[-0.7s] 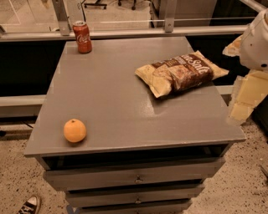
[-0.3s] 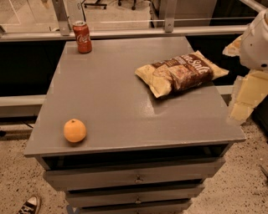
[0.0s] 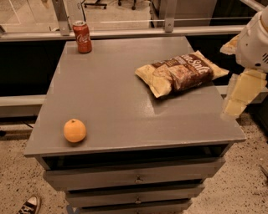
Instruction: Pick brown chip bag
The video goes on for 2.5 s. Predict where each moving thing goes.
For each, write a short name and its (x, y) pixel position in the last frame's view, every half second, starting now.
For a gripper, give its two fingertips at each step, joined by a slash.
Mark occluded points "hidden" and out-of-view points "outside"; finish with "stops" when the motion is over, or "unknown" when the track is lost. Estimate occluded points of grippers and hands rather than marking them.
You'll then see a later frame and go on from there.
brown chip bag: (180, 74) (180, 74) (180, 74) (180, 74) (180, 73) (176, 70)
robot gripper: (227, 117)/(221, 50) (210, 103)/(213, 45) (200, 96)/(207, 44) (192, 92)/(202, 45) (185, 89)/(192, 55) (183, 82)/(187, 56)

